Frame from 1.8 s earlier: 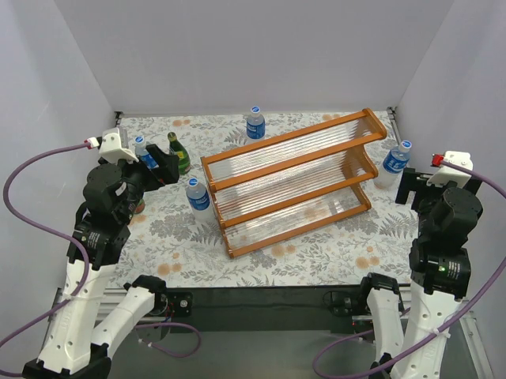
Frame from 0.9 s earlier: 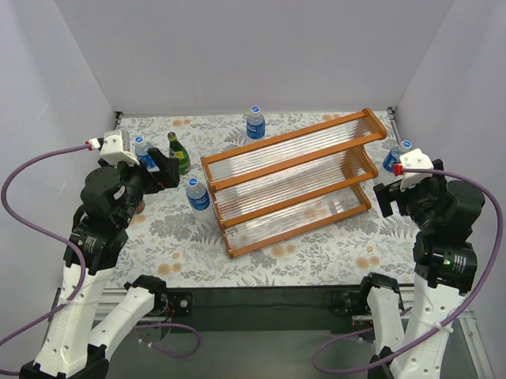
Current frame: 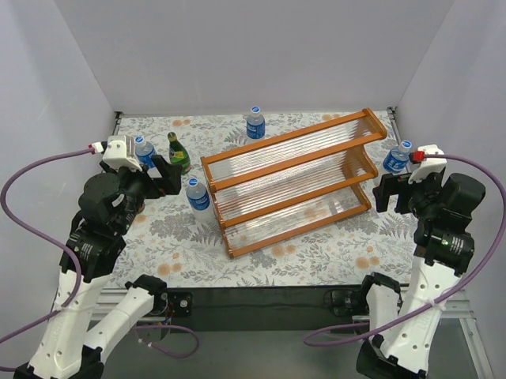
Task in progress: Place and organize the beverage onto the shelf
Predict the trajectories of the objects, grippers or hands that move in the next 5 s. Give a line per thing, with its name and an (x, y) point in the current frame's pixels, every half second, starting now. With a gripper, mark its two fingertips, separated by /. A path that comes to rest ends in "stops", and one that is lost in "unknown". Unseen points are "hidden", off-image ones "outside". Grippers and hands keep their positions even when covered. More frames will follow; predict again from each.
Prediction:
clear bottle with blue label: (393, 164) (393, 164) (393, 164) (393, 164) (393, 164) (393, 164) (393, 164) (393, 165) (402, 160) (420, 134) (423, 109)
robot's left gripper: (147, 166)/(181, 164) (149, 172)/(182, 173) (153, 173)/(187, 177) (153, 172)/(187, 176) (154, 171)/(188, 174) (154, 171)/(187, 173) (154, 171)/(187, 173) (154, 172)/(187, 174) (152, 172)/(185, 174) stops
robot's right gripper: (374, 188)/(407, 182) (379, 177)/(409, 174) (395, 155)/(424, 153) (401, 145)/(426, 145) (400, 142)/(420, 142) (396, 143)/(413, 143) (395, 144)/(411, 144) (398, 144)/(407, 144) (403, 142)/(413, 141) (431, 103)/(445, 100) (432, 77)/(446, 73)

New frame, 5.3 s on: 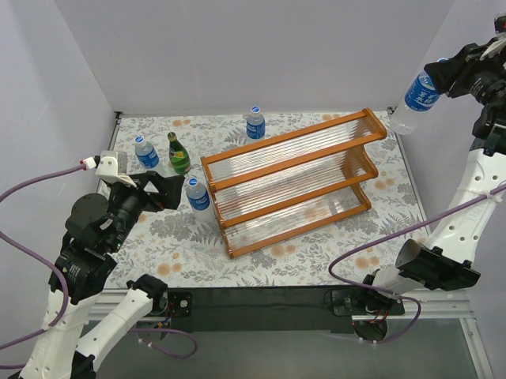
clear bottle with blue label: (417, 96) (391, 91) (370, 93) (373, 97) stops
robot's left gripper: (151, 173)/(184, 174) (153, 173)/(185, 174) (154, 172)/(185, 173) (153, 172)/(184, 172) (153, 173)/(184, 173) (153, 163)/(185, 164) (186, 127)/(216, 131) (224, 96)/(251, 99) (227, 101)/(247, 102) (236, 99)/(253, 104) (247, 112)/(262, 119)
robot's right gripper: (428, 64)/(441, 60) (405, 54)/(416, 50) (376, 61)/(385, 57) (376, 68)/(385, 63) (371, 73)/(391, 64) (370, 75)/(397, 62) (392, 88)/(429, 70) (382, 139)/(419, 121) (371, 161)/(404, 143) (362, 171)/(390, 153) (358, 177)/(385, 157)

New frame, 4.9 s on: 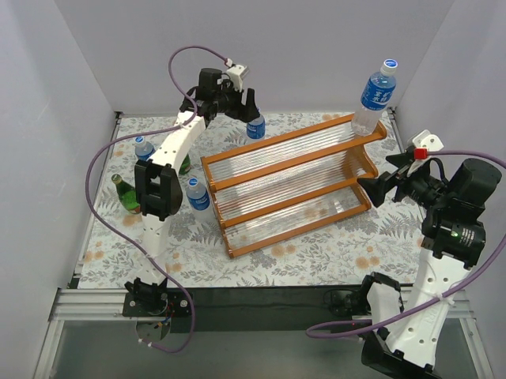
clear bottle with blue label: (255, 130) (257, 130) (257, 130) (256, 129) (253, 126) (246, 111) (241, 93) (243, 79) (254, 79) (253, 79) (254, 83)
robot's left gripper: (245, 109)/(260, 115) (248, 110)/(263, 117) (256, 106)/(268, 112) (257, 112)/(263, 115) (252, 109)/(259, 112) (243, 95)/(250, 97) (237, 61)/(246, 64) (239, 42)/(249, 45) (249, 45)/(259, 47) (245, 40)/(255, 41) (246, 43)/(255, 44)
robot's right gripper: (358, 177)/(385, 157) (355, 182)/(380, 162) (355, 182)/(379, 162) (355, 181)/(379, 162) (356, 182)/(382, 162) (357, 185)/(382, 164) (351, 193)/(372, 168) (334, 188)/(346, 160) (294, 153)/(302, 121) (252, 118)/(270, 90) (238, 98)/(259, 74)

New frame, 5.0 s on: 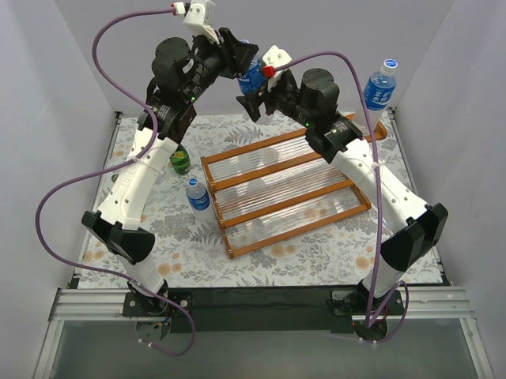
clear bottle with blue label: (254, 84) (256, 91) (265, 111) (296, 117) (329, 117) (336, 112) (342, 107) stops
robot's left gripper: (246, 43)/(255, 45) (242, 48)/(252, 49) (208, 14)/(230, 20) (180, 88)/(204, 95) (150, 133)/(175, 136) (143, 160)/(166, 160) (142, 167)/(165, 165) (144, 169)/(166, 166) stops
robot's right gripper: (237, 97)/(258, 73) (238, 92)/(249, 79) (245, 123)/(254, 108) (298, 128)/(313, 114) (316, 117)/(334, 108) (324, 111)/(342, 103) (333, 104)/(351, 98) (333, 104)/(352, 98) (332, 104)/(355, 98) (335, 96)/(369, 87) (336, 95)/(372, 83)

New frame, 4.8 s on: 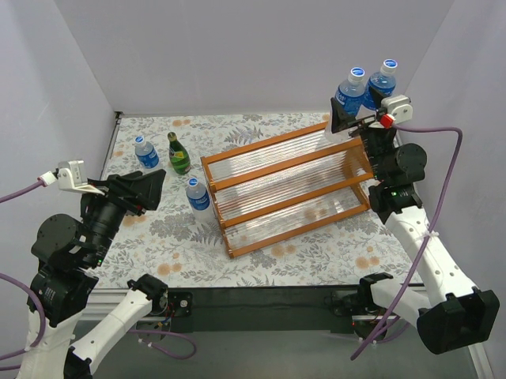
clear bottle with blue label: (200, 201) (200, 201) (200, 201) (200, 201) (200, 201) (200, 201) (199, 201) (191, 207) (188, 214) (195, 222) (198, 226)
robot's left gripper: (141, 170)/(163, 168) (145, 173)/(167, 172) (161, 184)/(184, 181) (172, 191)/(197, 188) (180, 188)/(202, 189) (182, 182)/(198, 181) (185, 182)/(199, 182) (182, 185)/(192, 185) (173, 194)/(183, 195) (181, 199)/(190, 201) (188, 199)/(195, 204)
robot's right gripper: (334, 96)/(370, 85) (341, 90)/(379, 78) (362, 106)/(407, 90) (338, 163)/(369, 136) (329, 187)/(353, 157) (328, 188)/(351, 158) (326, 189)/(348, 159) (317, 197)/(333, 164) (287, 216)/(288, 181) (238, 242)/(226, 207) (203, 235)/(204, 199)

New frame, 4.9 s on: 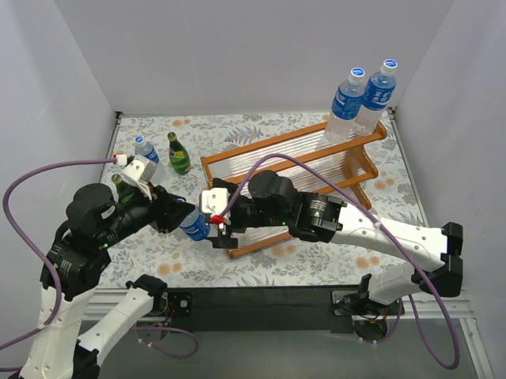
clear bottle with blue label: (198, 227) (197, 225) (195, 221) (202, 214) (222, 198) (249, 177) (289, 146) (303, 131) (306, 123) (310, 118) (312, 116)
robot's left gripper: (187, 199)/(194, 204) (190, 197)/(198, 203) (188, 192)/(195, 198) (178, 183)/(194, 194) (158, 169)/(177, 184) (159, 171)/(180, 183) (166, 176)/(186, 186) (164, 181)/(184, 190) stops
robot's right gripper: (205, 235)/(205, 199) (193, 240)/(199, 206) (186, 235)/(189, 212) (187, 237)/(188, 213) (200, 237)/(199, 213) (237, 188)/(240, 165) (274, 148)/(288, 127) (288, 132)/(307, 118) (294, 117)/(316, 107) (300, 110)/(322, 104) (303, 108)/(325, 103)

